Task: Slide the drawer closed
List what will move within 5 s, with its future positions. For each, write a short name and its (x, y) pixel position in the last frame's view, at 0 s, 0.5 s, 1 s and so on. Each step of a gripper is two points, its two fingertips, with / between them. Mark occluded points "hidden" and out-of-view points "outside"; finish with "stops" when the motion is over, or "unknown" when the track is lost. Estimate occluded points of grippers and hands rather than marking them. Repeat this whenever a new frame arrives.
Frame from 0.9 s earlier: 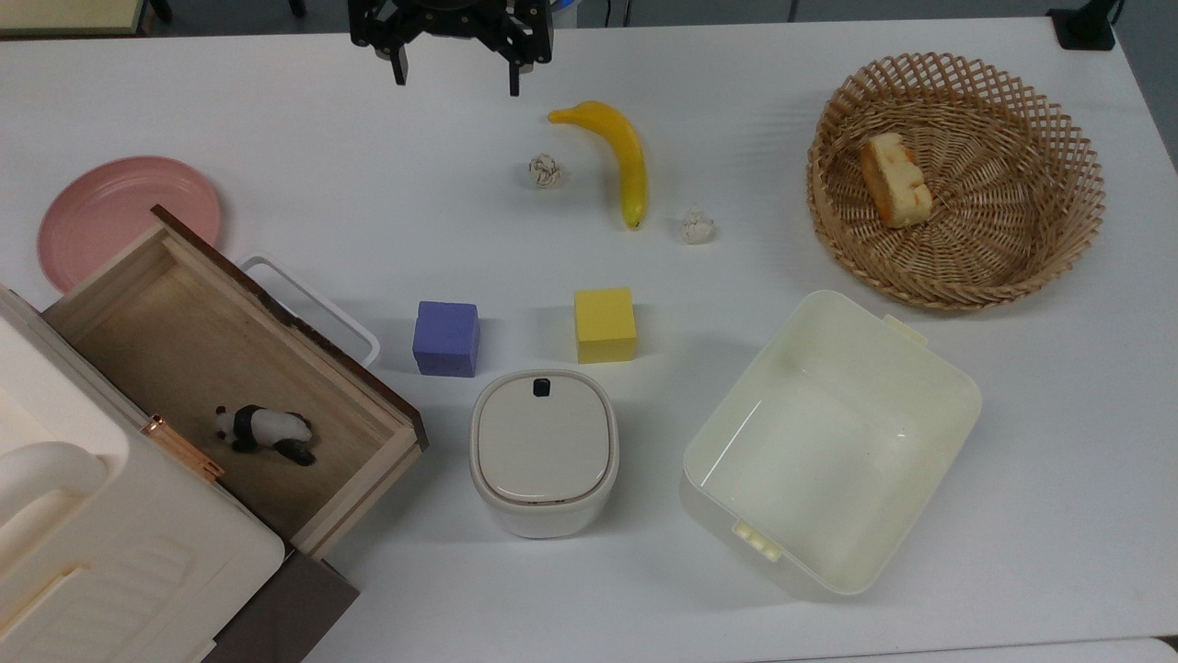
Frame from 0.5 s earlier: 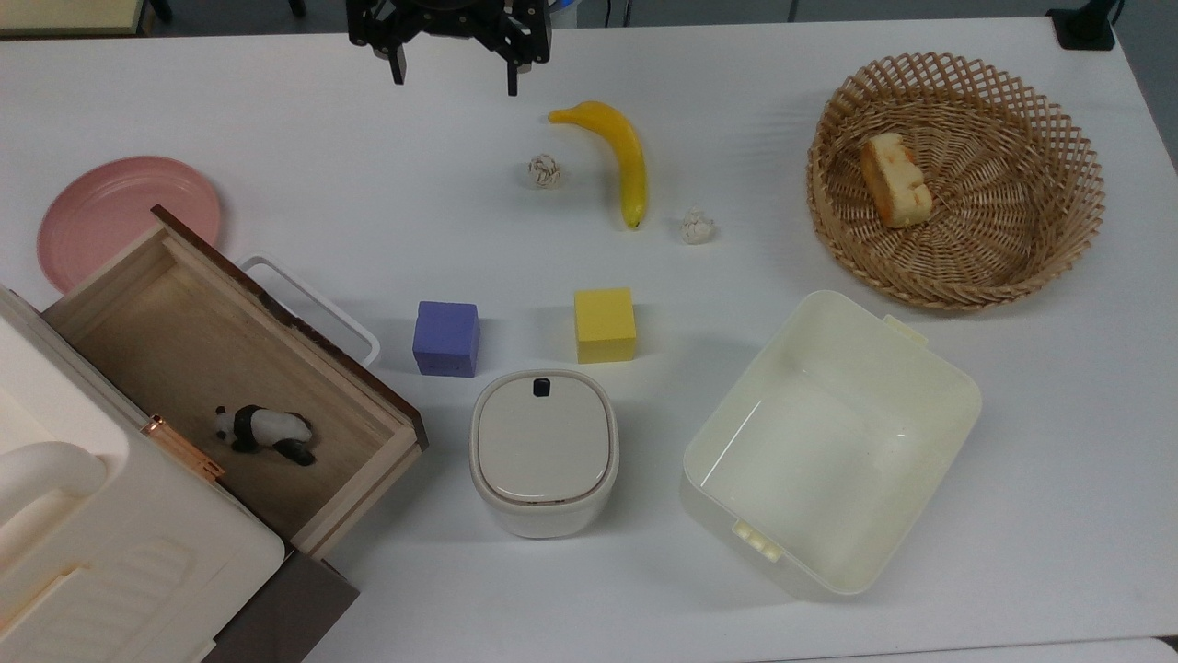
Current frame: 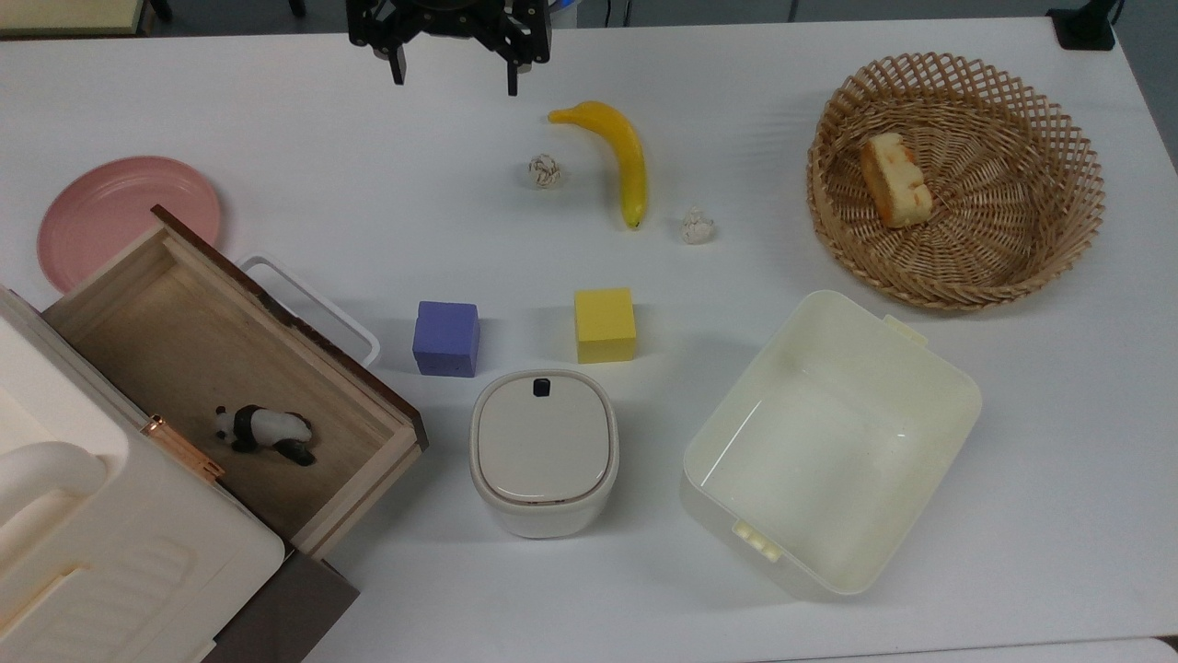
wooden drawer with white handle: (228, 387) (228, 387) (228, 387) (228, 387) (228, 387) (228, 387) (228, 387) (228, 387) (228, 387) (208, 405) (158, 452)
toy panda: (265, 433) (265, 433) (265, 433) (265, 433) (265, 433) (265, 433) (265, 433) (265, 433) (265, 433) (246, 452) (199, 497)
gripper: (406, 77)/(509, 87) (423, 86)/(505, 93) (463, 96)/(469, 96) (464, 99)/(467, 99) (469, 148)/(469, 148) (471, 189)/(472, 189) (469, 245)/(470, 246) (411, 287)/(411, 287) (359, 318)/(360, 319) (335, 335)/(335, 336) (265, 375)/(265, 376)

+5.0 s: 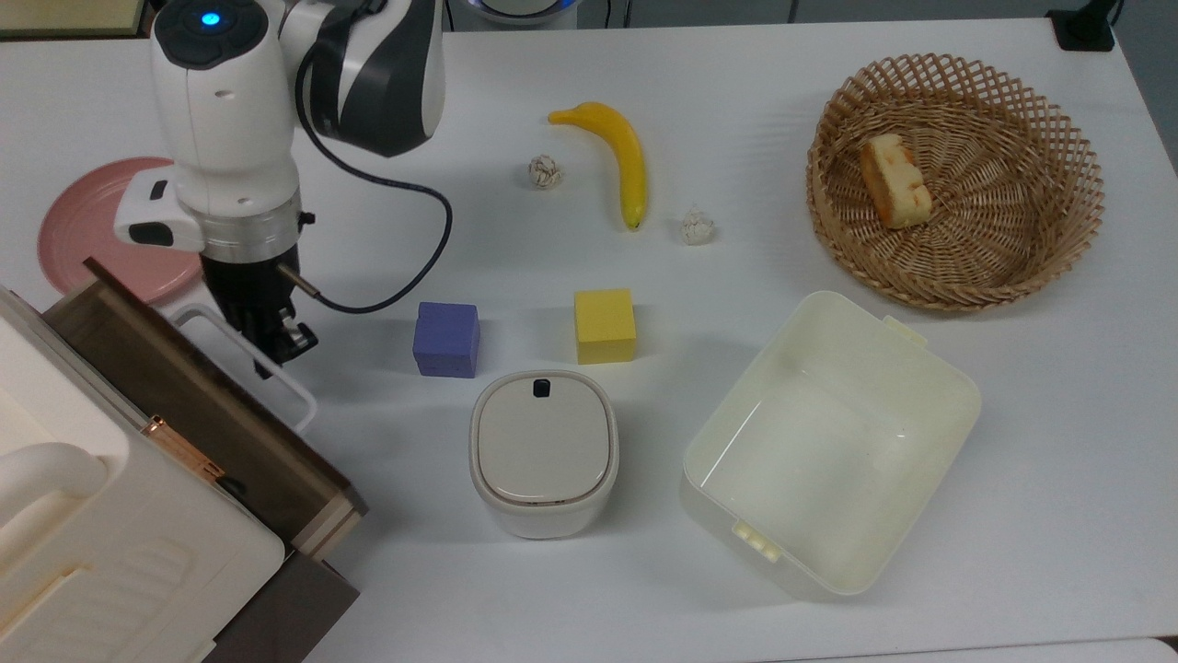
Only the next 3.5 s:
wooden drawer with white handle: (160, 449) (121, 488) (107, 502) stops
gripper: (268, 372)/(269, 372) (219, 418)/(220, 419) (213, 433)/(214, 434) (249, 433)/(249, 434) (334, 387)/(335, 388) (400, 307)/(401, 307) (424, 195)/(425, 195) (428, 101)/(439, 102)

